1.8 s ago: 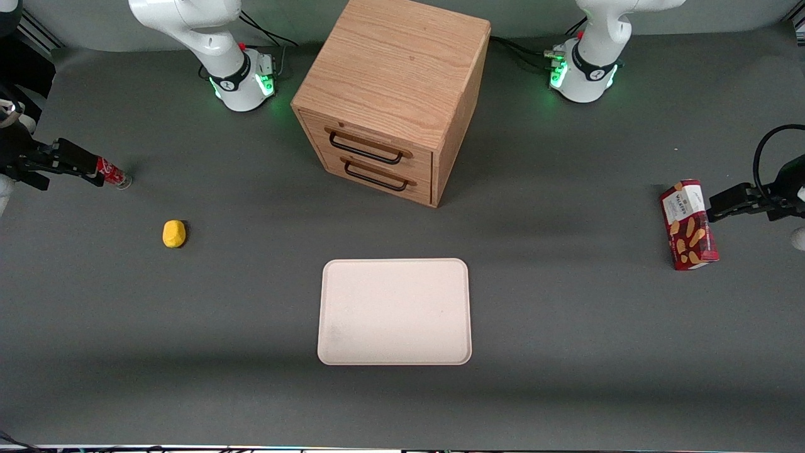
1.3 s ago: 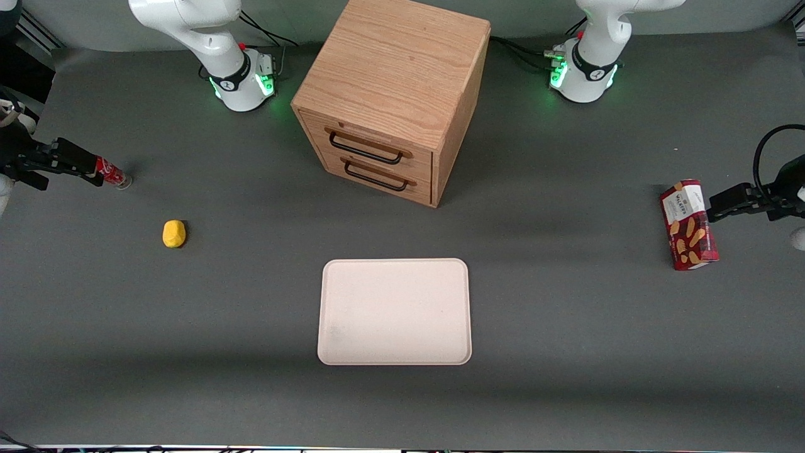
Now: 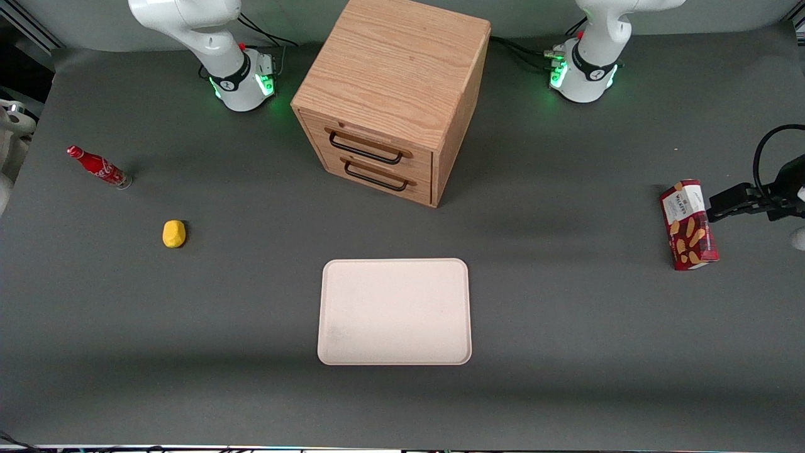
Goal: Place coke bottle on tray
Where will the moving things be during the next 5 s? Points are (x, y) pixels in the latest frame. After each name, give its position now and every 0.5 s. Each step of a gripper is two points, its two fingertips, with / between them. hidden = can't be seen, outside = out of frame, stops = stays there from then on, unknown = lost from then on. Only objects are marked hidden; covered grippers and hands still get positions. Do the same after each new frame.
gripper: outside outside outside outside (4, 150)/(44, 140) (24, 159)/(62, 151) (40, 158)/(76, 152) (48, 159)/(84, 153) (60, 159)/(94, 153) (68, 158)/(98, 151) (83, 156)/(94, 154)

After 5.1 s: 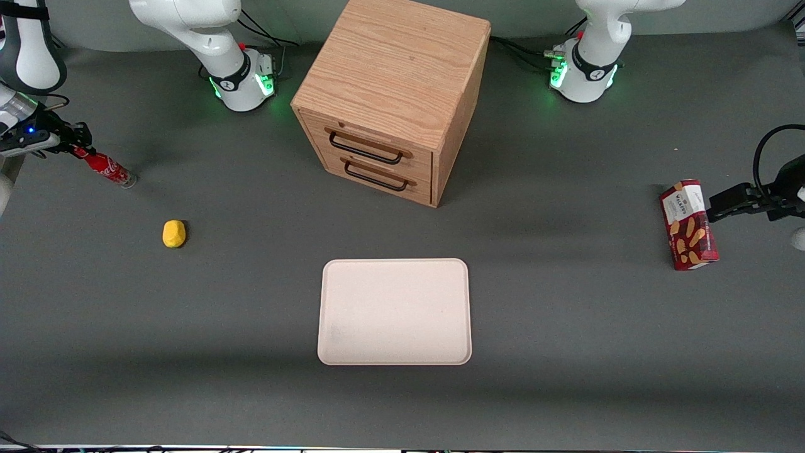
red coke bottle: (107, 167) (89, 164) (31, 151) hidden (83, 186) (173, 206) (286, 230) (319, 256) (324, 287) (330, 315) (333, 319)
gripper: (83, 156)/(94, 154) (65, 154)/(77, 151) outside outside outside (156, 198)/(175, 193) (277, 220)/(294, 219) (292, 236)/(308, 237) (307, 285)/(322, 287) (315, 308)/(329, 310) (316, 312)/(330, 314)

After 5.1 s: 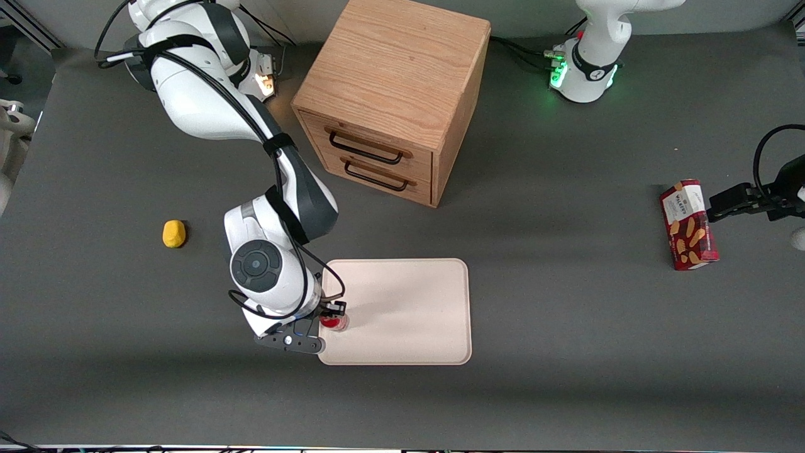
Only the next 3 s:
gripper: (314, 312)/(333, 315) (298, 304)/(337, 311) (238, 227)/(286, 235) (120, 171)/(175, 174) (45, 168)/(98, 163) (53, 189)/(104, 183) (47, 201)/(99, 195)

